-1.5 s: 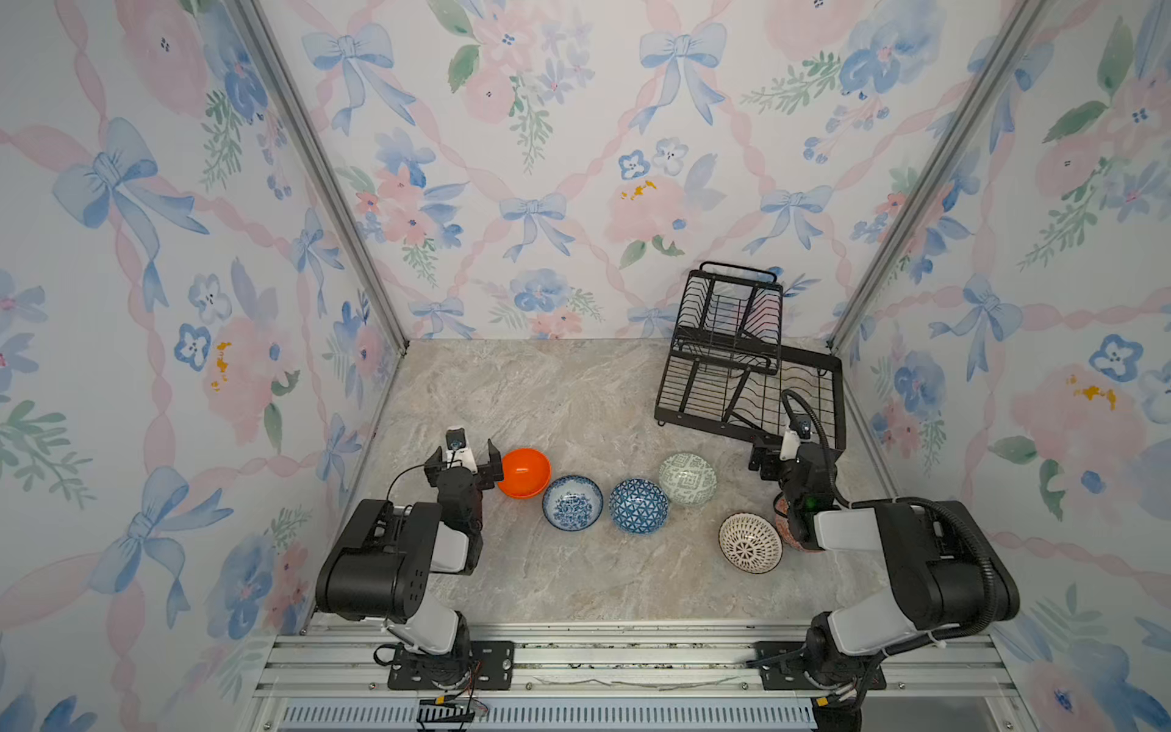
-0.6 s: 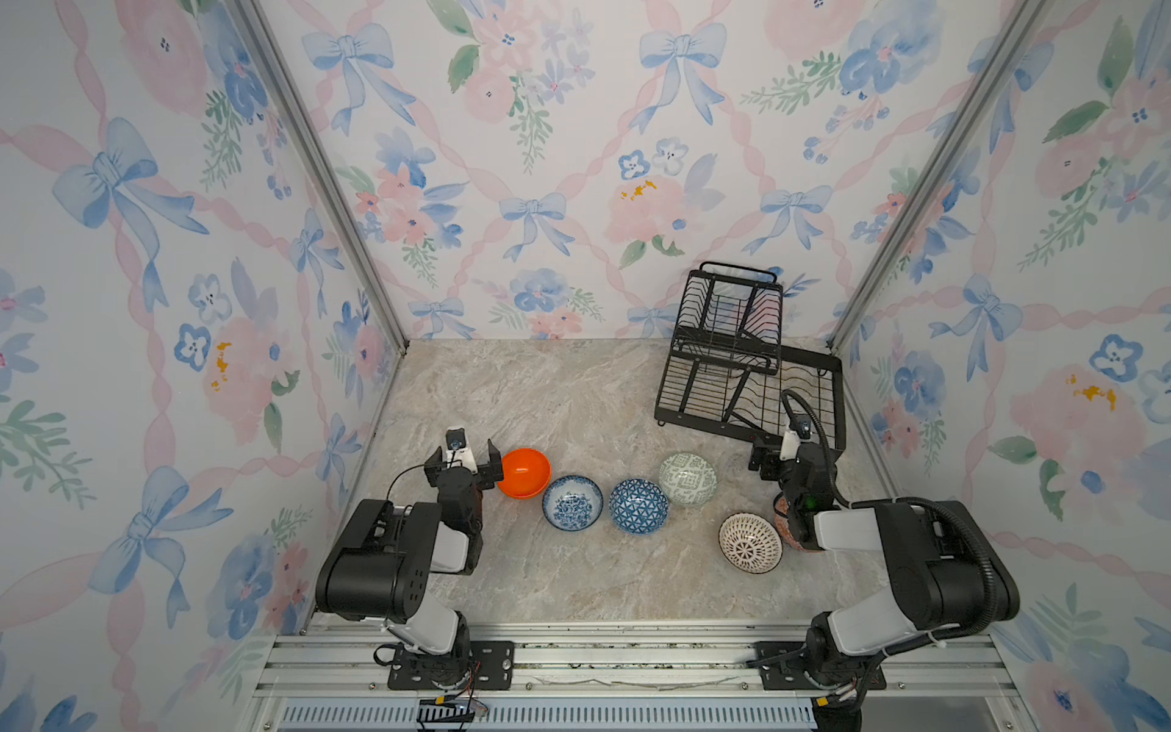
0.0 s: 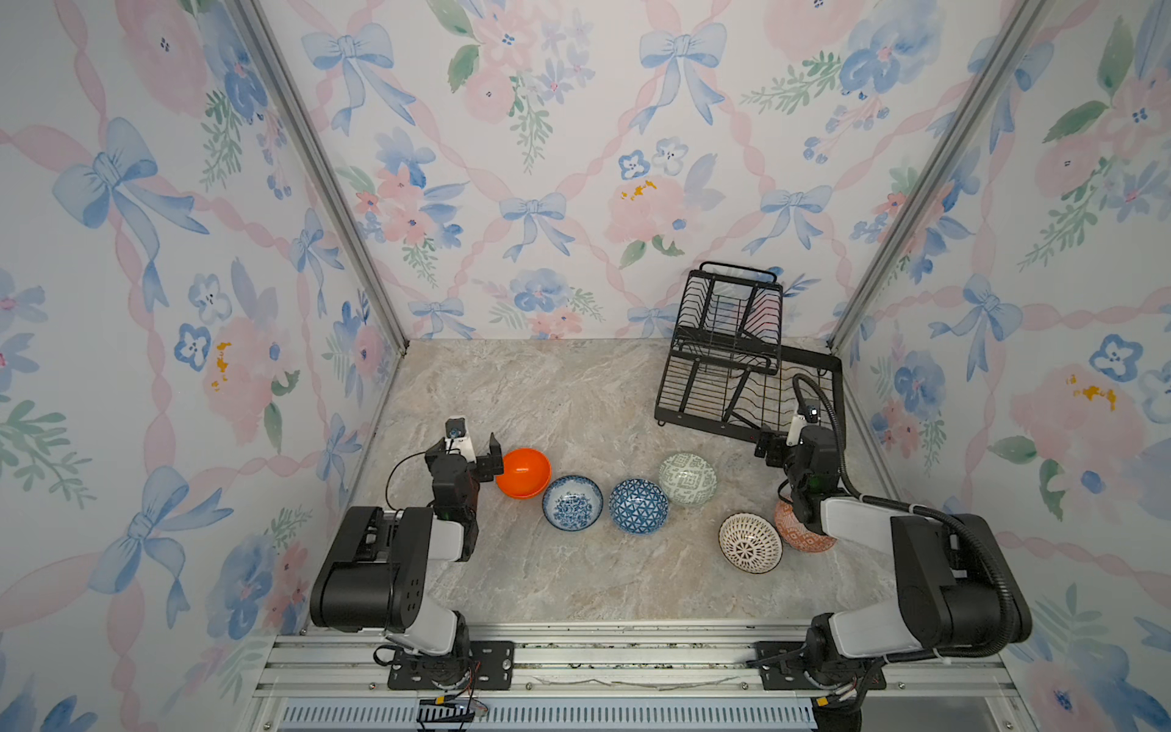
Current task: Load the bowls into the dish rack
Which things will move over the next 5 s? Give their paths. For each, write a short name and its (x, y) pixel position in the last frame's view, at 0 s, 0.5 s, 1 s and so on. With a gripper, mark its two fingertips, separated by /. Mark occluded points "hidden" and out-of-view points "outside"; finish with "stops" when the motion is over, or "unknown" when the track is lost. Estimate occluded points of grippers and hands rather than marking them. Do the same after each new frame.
black wire dish rack: (747, 371) (747, 371) (747, 371) (747, 371) (747, 371) (746, 371) (741, 368) (714, 363) (697, 364) (696, 367) (693, 374)
robot's left gripper: (448, 440)/(493, 437) (451, 428)/(499, 423) (512, 383)/(562, 391) (577, 379)/(621, 394) (601, 386)/(645, 401) (599, 383)/(643, 395) (578, 389)/(622, 389) (539, 390)/(583, 384) (521, 395)/(561, 379) (576, 366)/(604, 344) (594, 340)/(613, 319)
robot's right gripper: (764, 427)/(809, 432) (816, 388)/(865, 406) (823, 433)/(871, 459) (821, 426)/(863, 454) (831, 422)/(865, 444) (835, 419)/(852, 429) (827, 419)/(832, 420) (802, 417)/(803, 417) (784, 424)/(785, 424) stops

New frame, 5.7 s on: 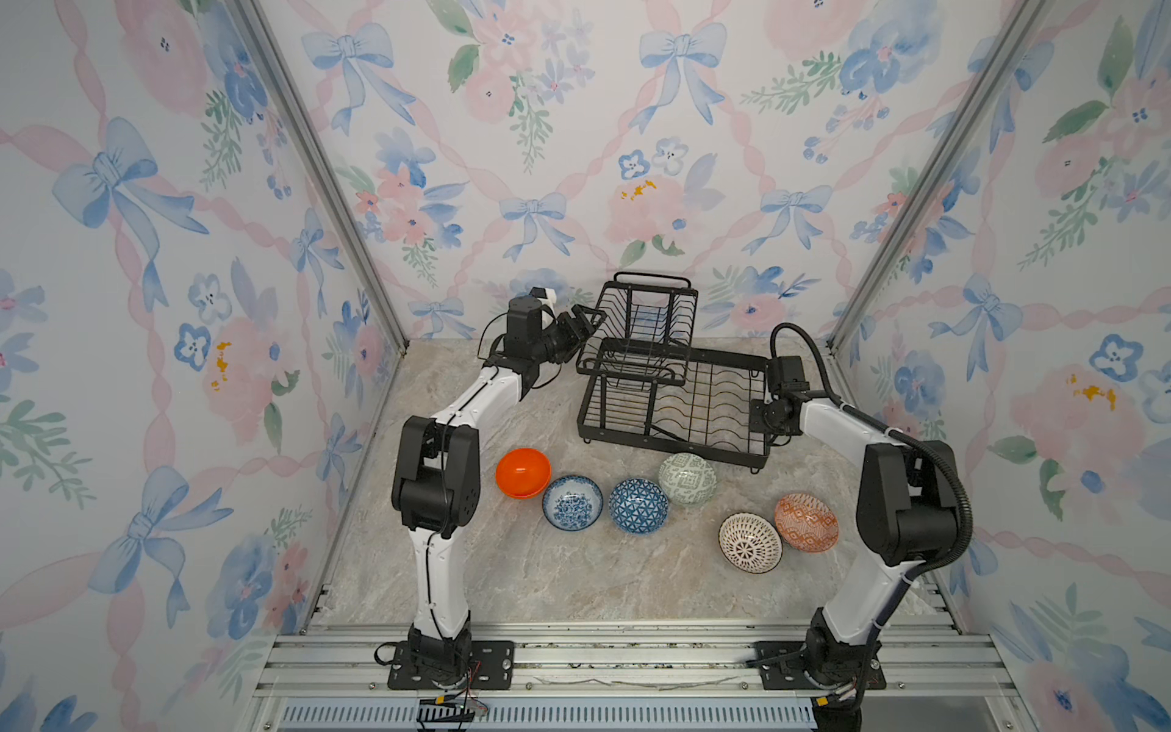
black wire dish rack: (670, 377) (638, 372) (616, 371) stops
robot's left gripper: (588, 336)/(606, 316) (558, 336)/(576, 315) (529, 341)/(546, 318) (540, 341)/(558, 318) (548, 333)/(566, 311) (533, 337)/(555, 314) (514, 353)/(540, 331) (499, 390)/(528, 365) (508, 421)/(543, 399) (535, 446)/(577, 437) (545, 454)/(593, 456)
robot's right gripper: (763, 421)/(764, 421) (732, 407)/(733, 407) (699, 404)/(699, 404) (707, 402)/(708, 402) (710, 399)/(710, 399) (711, 396)/(747, 400) (723, 385)/(765, 392) (737, 378)/(784, 389) (730, 394)/(777, 407) (716, 437)/(761, 449) (710, 481)/(755, 492)

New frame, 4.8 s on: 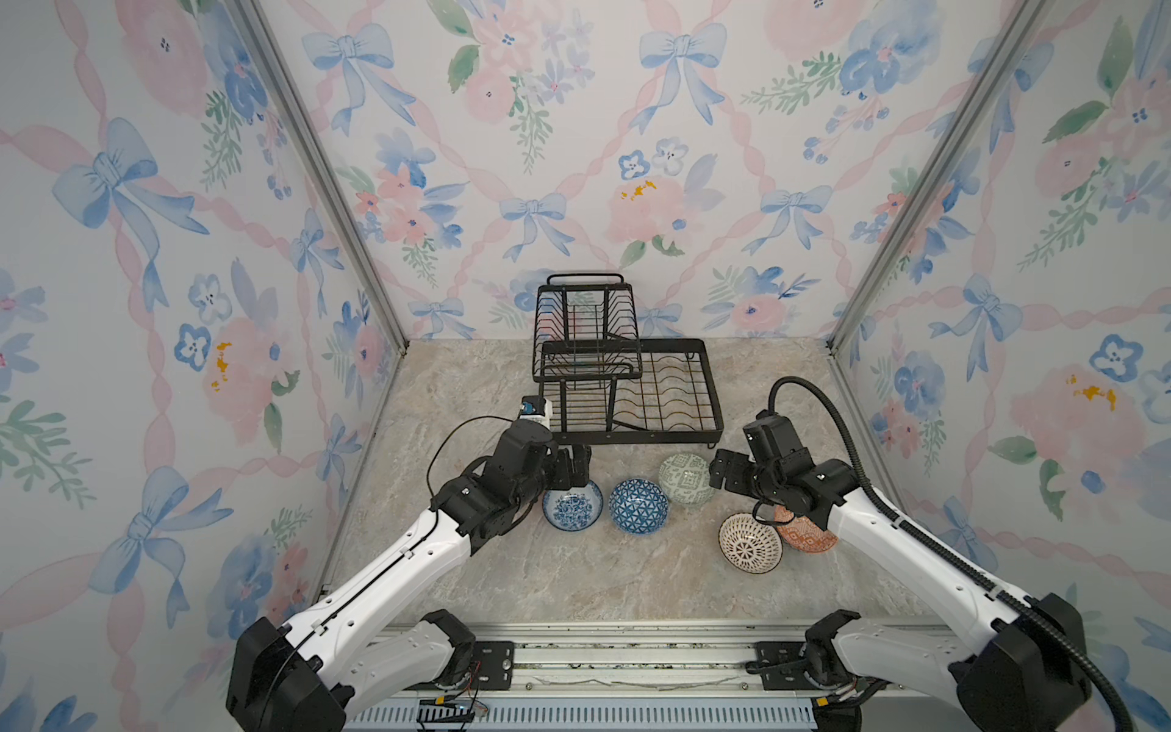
pale green patterned bowl: (686, 478) (686, 478) (683, 473) (678, 468) (689, 452) (707, 416) (723, 392) (729, 390) (725, 393) (722, 370) (712, 347)
robot's left gripper: (542, 451)/(589, 451) (547, 451)/(595, 452) (532, 439)/(581, 436) (549, 451)/(595, 448) (604, 437)/(649, 438) (654, 406)/(695, 406) (681, 390)/(709, 385) (703, 390)/(711, 389) (698, 395)/(702, 395) (696, 369)/(698, 368) (694, 347)/(697, 347)
robot's right gripper: (710, 467)/(755, 479) (703, 483)/(740, 492) (704, 477)/(711, 479) (702, 473)/(704, 473) (715, 466)/(717, 467) (736, 418)/(737, 419) (749, 395)/(751, 396) (759, 396)/(760, 396) (737, 384)/(764, 394) (741, 367)/(783, 386) (755, 343)/(792, 366)

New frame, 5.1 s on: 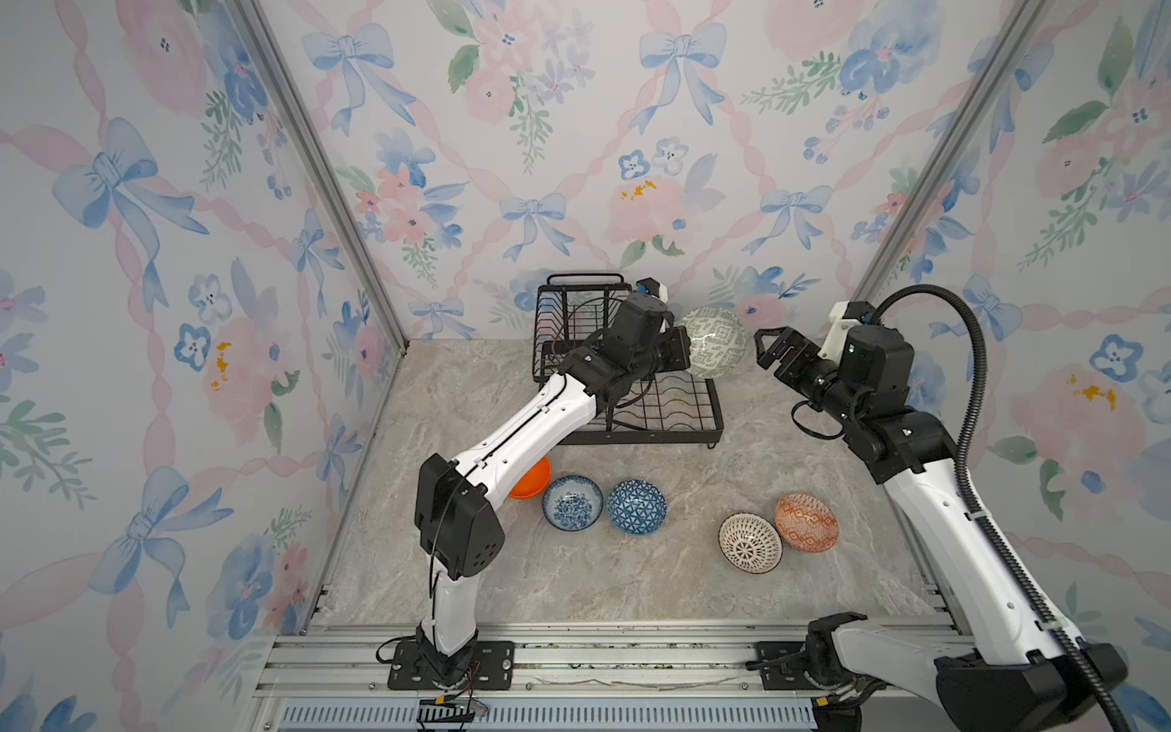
pale green patterned bowl: (710, 342) (679, 326) (676, 314) (675, 314) (674, 316) (670, 318) (666, 319) (663, 320) (673, 320) (696, 325) (707, 333)
robot's left gripper: (685, 342)/(687, 342) (652, 327)/(654, 327) (650, 311)/(653, 310) (648, 317)/(650, 316) (651, 313)/(653, 313) (644, 318)/(647, 318) (636, 327)/(639, 326) (632, 326)/(635, 325) (617, 323)/(651, 316) (581, 329)/(634, 315) (593, 335)/(645, 326)
robot's right gripper: (758, 333)/(794, 357) (739, 289)/(774, 316) (691, 268)/(718, 305) (686, 242)/(698, 290) (671, 255)/(677, 301) (672, 270)/(674, 294) (663, 286)/(663, 294) (658, 288)/(658, 292) (667, 285)/(667, 288) (699, 297)/(699, 299) (716, 301)/(717, 303)

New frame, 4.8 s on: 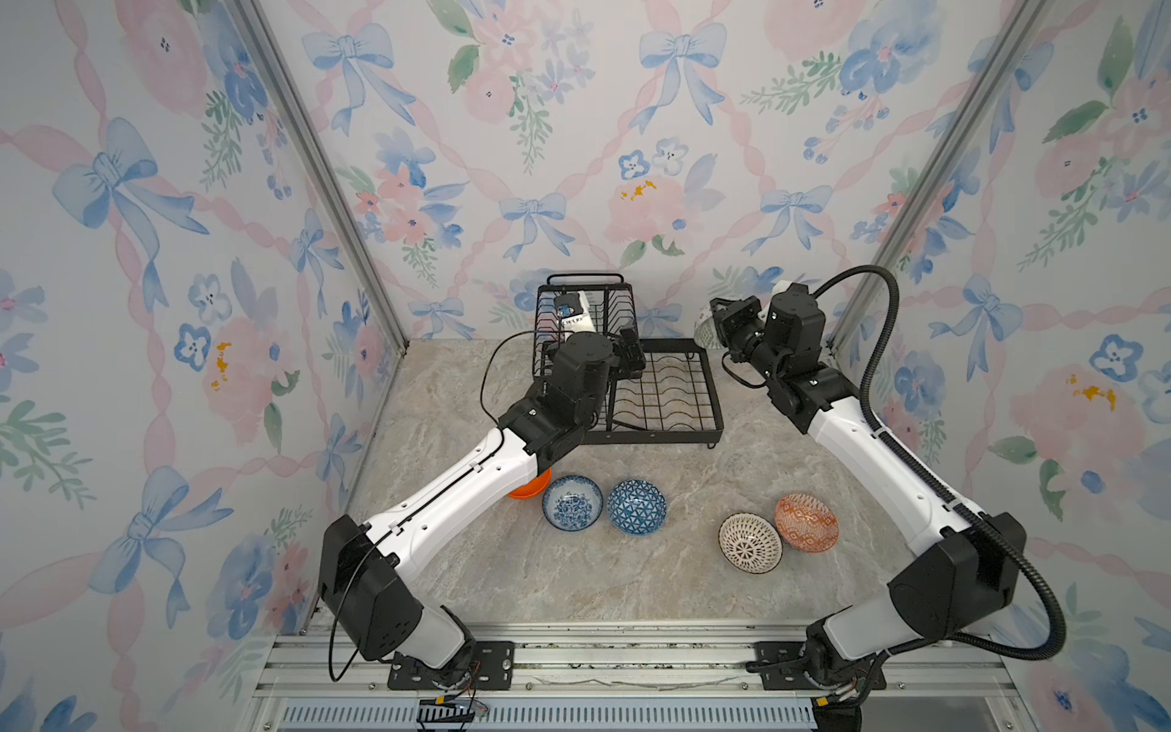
pale green patterned bowl: (714, 329) (697, 339) (671, 350) (655, 348) (642, 350) (637, 353) (632, 356) (628, 357) stops
robot's left gripper: (581, 336)/(633, 325) (583, 331)/(635, 324) (557, 338)/(605, 328) (559, 346)/(607, 338) (569, 349)/(615, 342) (569, 349)/(616, 342) (569, 349)/(616, 342) (568, 353)/(614, 346) stops
robot's right gripper: (714, 300)/(715, 302) (699, 308)/(700, 310) (662, 335)/(663, 337) (642, 335)/(643, 336) (629, 332)/(630, 334) (613, 336)/(614, 337) stops

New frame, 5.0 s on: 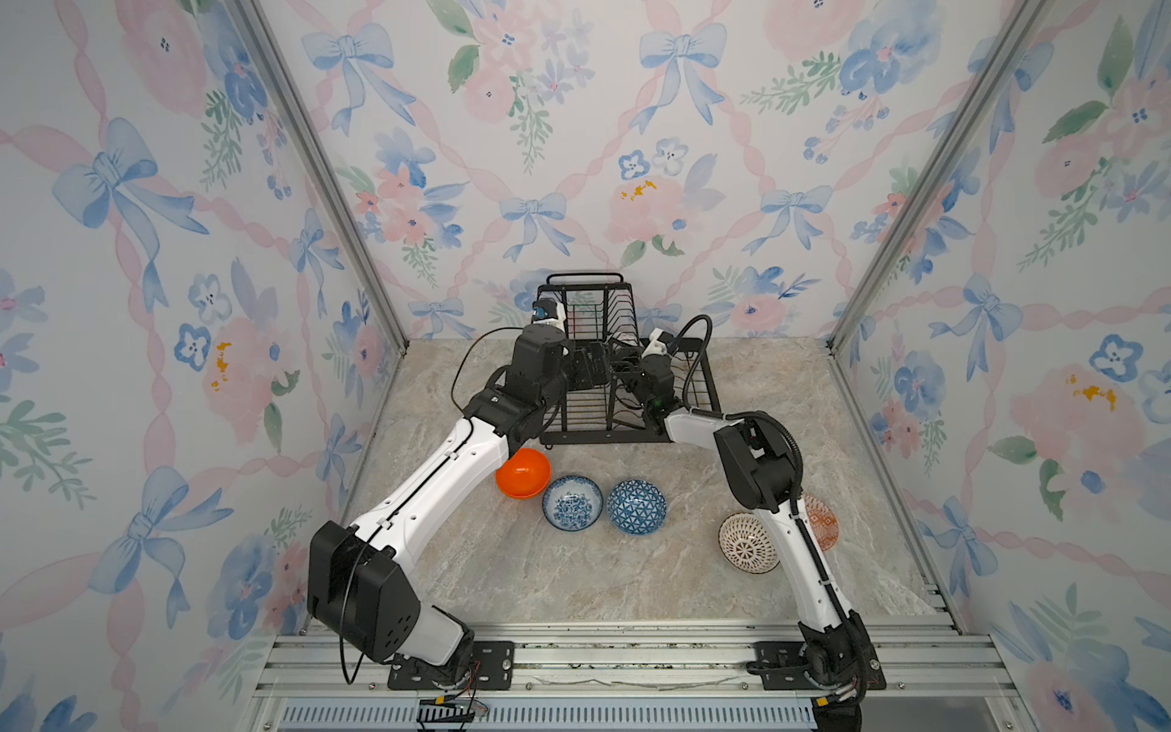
robot's left gripper: (561, 356)/(607, 349) (559, 357)/(605, 350) (556, 358)/(602, 352) (555, 359)/(601, 352) (554, 358)/(601, 352) (554, 358)/(601, 352) (554, 358)/(601, 352) (555, 359)/(601, 352) (551, 367)/(597, 356) (537, 398)/(579, 381) (528, 427)/(568, 405)
robot's right gripper: (609, 339)/(610, 341) (607, 340)/(608, 341) (608, 343)/(609, 344) (608, 342)/(609, 344) (608, 341)/(611, 345) (612, 340)/(615, 346) (626, 343)/(629, 350) (638, 352)/(642, 359) (638, 345)/(647, 354) (647, 347)/(675, 366) (698, 368)/(739, 384)

